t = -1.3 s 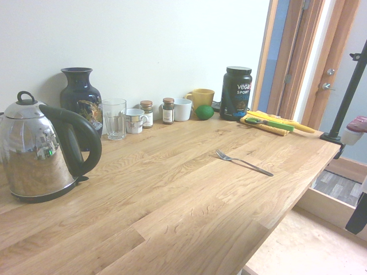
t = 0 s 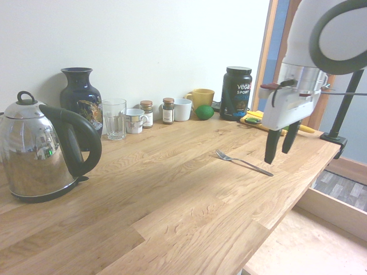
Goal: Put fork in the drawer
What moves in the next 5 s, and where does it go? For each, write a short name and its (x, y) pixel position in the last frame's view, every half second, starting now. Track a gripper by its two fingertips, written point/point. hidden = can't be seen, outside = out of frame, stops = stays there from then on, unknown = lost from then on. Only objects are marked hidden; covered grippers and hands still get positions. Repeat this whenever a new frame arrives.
metal fork: (243, 162) (243, 162) (243, 162) (243, 162) (243, 162) (243, 162) (241, 160) (240, 157) (238, 154) (243, 146) (254, 143)
robot gripper: (268, 163)/(285, 153) (256, 165)/(273, 154) (244, 166)/(260, 156) (232, 167)/(248, 157) (232, 167)/(247, 158) (235, 165)/(245, 159) (235, 162)/(242, 158) (235, 158)/(239, 155) (234, 155)/(237, 153) (239, 145)/(242, 144) (249, 142)/(252, 140)

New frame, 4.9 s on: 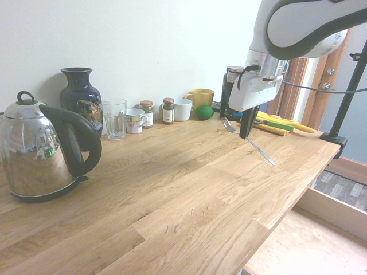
metal fork: (247, 139) (280, 159) (318, 188) (333, 200) (341, 207) (350, 223) (346, 237) (334, 262) (320, 271) (312, 270) (311, 272)
robot gripper: (243, 138)/(245, 136) (273, 158)/(276, 155) (312, 189)/(315, 186) (328, 201)/(331, 198) (337, 208)/(339, 205) (348, 224)/(350, 221) (345, 239)/(348, 235) (331, 262)/(333, 259) (319, 272)/(321, 269) (311, 271)/(313, 268) (313, 272)/(318, 262)

